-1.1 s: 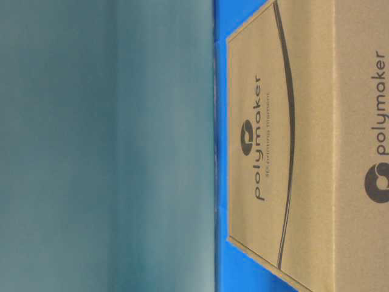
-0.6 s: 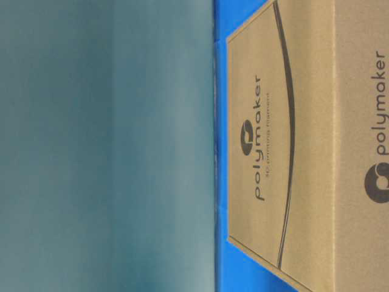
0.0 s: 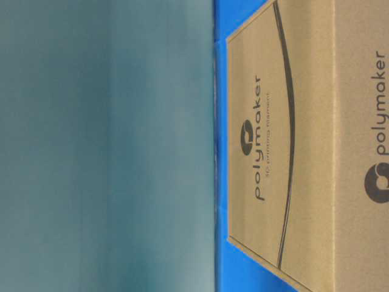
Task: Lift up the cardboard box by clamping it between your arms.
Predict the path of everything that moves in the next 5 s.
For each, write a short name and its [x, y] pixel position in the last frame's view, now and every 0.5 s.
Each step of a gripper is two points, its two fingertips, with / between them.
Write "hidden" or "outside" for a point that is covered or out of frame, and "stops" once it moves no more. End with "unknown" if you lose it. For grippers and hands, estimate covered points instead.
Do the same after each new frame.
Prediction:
brown Polymaker cardboard box: [314, 143] [314, 143] [314, 143] [314, 144] [314, 145] [307, 145] [243, 144] [99, 143] [34, 141] [23, 136] [22, 134]
left gripper: outside outside outside outside [277, 260]/[310, 280] [262, 258]/[293, 278] [250, 255]/[281, 277] outside outside outside outside
right gripper: outside outside outside outside [282, 22]/[313, 0] [273, 18]/[301, 0] [266, 16]/[292, 0] outside outside outside outside

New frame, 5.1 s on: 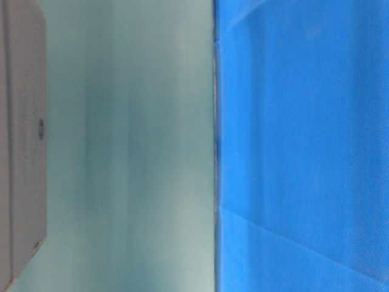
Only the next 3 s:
brown Polymaker cardboard box: [22, 134] [117, 140] [211, 145] [275, 146] [311, 146] [313, 144] [312, 141]
left gripper: outside outside [182, 255]/[204, 280] [231, 258]/[257, 280] [270, 260]/[302, 280] [277, 262]/[311, 284] [282, 265]/[316, 288]
right gripper: outside outside [176, 12]/[194, 0] [228, 20]/[252, 3] [271, 26]/[299, 5] [281, 19]/[310, 4] [287, 6]/[316, 0]

